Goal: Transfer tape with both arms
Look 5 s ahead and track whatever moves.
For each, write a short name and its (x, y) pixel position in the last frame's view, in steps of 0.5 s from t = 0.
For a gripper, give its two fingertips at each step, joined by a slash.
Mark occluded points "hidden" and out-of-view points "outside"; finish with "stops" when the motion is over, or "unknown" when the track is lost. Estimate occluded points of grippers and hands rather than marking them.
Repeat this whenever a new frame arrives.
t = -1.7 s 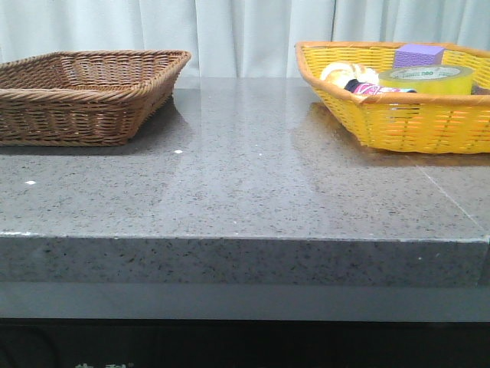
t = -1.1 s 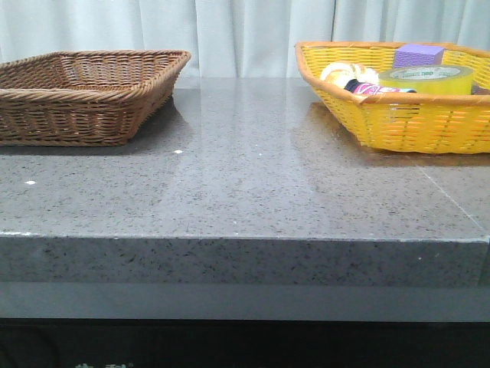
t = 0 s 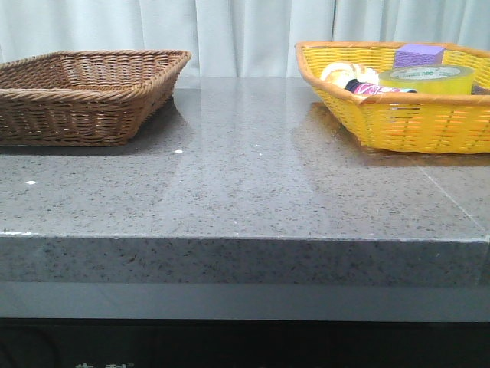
yellow tape roll: (426, 87) (426, 87) (426, 87) (426, 87) (426, 87) (427, 84) (418, 57) (350, 0) (255, 46) (227, 126) (227, 128)
robot's right gripper: outside outside outside outside (481, 4)/outside (438, 73)/(473, 78) (452, 66)/(469, 68) outside (247, 34)/(263, 33) (245, 106)/(263, 101) outside

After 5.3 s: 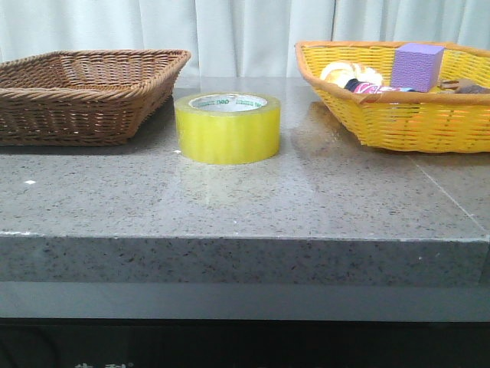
yellow tape roll: (227, 128) (227, 128) (227, 128) (227, 128) (227, 128) (227, 128) (227, 113) (217, 64) (161, 6) (67, 40) (76, 80)
robot's left gripper: outside outside outside outside (240, 67)/(256, 84) (233, 132)/(247, 150) (236, 144)/(243, 152) (242, 76)/(252, 80) (186, 2)/(200, 5) (90, 45)/(104, 47) (98, 89)/(119, 91)

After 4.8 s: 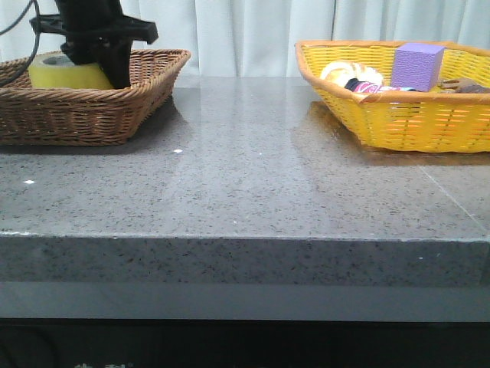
robot's left gripper: (100, 85)/(114, 87) (95, 68)/(124, 69) outside outside outside outside stops

